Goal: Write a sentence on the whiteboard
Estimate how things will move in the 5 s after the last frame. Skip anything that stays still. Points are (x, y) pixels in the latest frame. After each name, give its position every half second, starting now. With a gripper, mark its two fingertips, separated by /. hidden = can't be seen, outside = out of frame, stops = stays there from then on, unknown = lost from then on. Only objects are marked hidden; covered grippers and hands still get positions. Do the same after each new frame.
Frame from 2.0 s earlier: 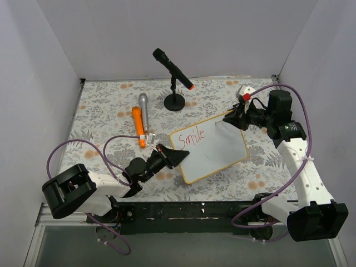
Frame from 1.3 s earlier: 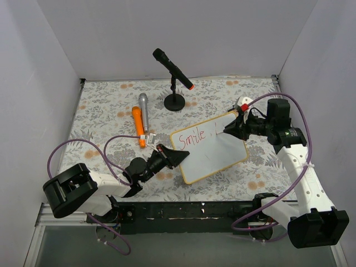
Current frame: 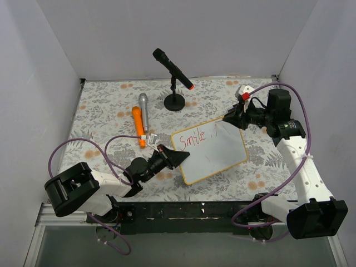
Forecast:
white marker with red tip: (228, 119) (228, 125) (228, 132) (228, 130) (228, 129) (229, 130) (229, 131) (230, 130) (231, 126) stops
robot's right gripper: (223, 117)/(224, 116) (223, 124)/(223, 122) (223, 130)/(224, 129) (223, 128)/(223, 127) (224, 124)/(224, 123) (226, 125)/(227, 123) (225, 129)/(226, 128) (223, 130)/(224, 128) (223, 127)/(224, 125) (229, 123)/(230, 122) (233, 122)/(234, 121)

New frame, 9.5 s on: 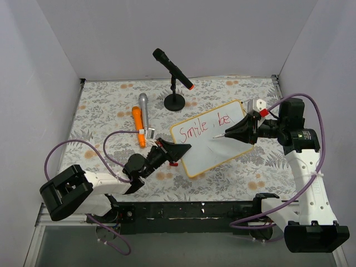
yellow-framed whiteboard: (213, 138) (213, 138) (213, 137) (212, 129) (210, 120) (210, 120) (212, 121) stops
white marker with red tip: (229, 134) (224, 139) (220, 141) (218, 136) (217, 127) (215, 123) (213, 124) stops
robot's left gripper: (190, 144)/(191, 144) (190, 144)/(191, 144) (191, 145)/(191, 145) (193, 135)/(193, 135) (193, 128)/(193, 128) (194, 129)/(194, 129) (195, 129)/(195, 129) stops
robot's right gripper: (224, 133)/(225, 131) (221, 137)/(221, 136) (214, 144)/(213, 142) (213, 134)/(213, 132) (212, 125)/(212, 123) (208, 123)/(208, 121) (207, 122)/(208, 120) (206, 127)/(206, 125) (207, 130)/(208, 128) (208, 127)/(208, 125) (207, 125)/(207, 123)

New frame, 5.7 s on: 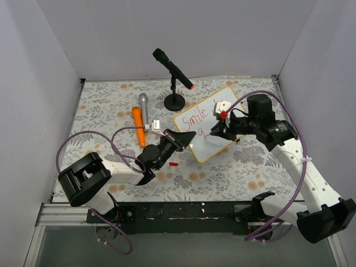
yellow-framed whiteboard: (212, 123) (212, 125) (211, 131) (211, 137) (212, 140) (217, 136) (221, 132) stops
robot's left gripper: (195, 131)/(196, 131) (195, 132)/(195, 131) (191, 138)/(191, 138) (188, 144)/(189, 144) (189, 146)/(189, 146) (198, 140)/(199, 140) (199, 136)/(200, 136) stops
robot's right gripper: (210, 132)/(210, 130) (208, 139)/(208, 138) (212, 125)/(212, 123) (217, 132)/(217, 130) (216, 136)/(216, 134) (216, 134)/(216, 132) (216, 130)/(217, 128) (215, 127)/(215, 126) (214, 129)/(215, 127) stops

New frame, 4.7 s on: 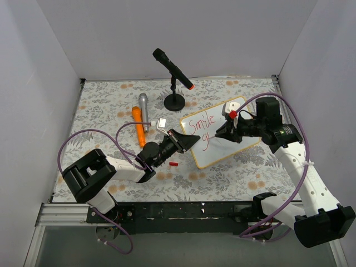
white marker with red tip: (221, 134) (220, 132) (220, 129) (220, 129) (221, 129) (222, 128) (221, 127) (221, 126) (220, 131) (221, 128) (222, 127)
robot's right gripper: (215, 134)/(215, 132) (215, 129)/(215, 128) (215, 126)/(216, 124) (217, 131)/(217, 129) (216, 132)/(216, 130) (217, 128)/(217, 126) (217, 126)/(217, 124) (215, 125)/(216, 123) (215, 130)/(215, 128) (217, 128)/(217, 127) (216, 125)/(217, 123)

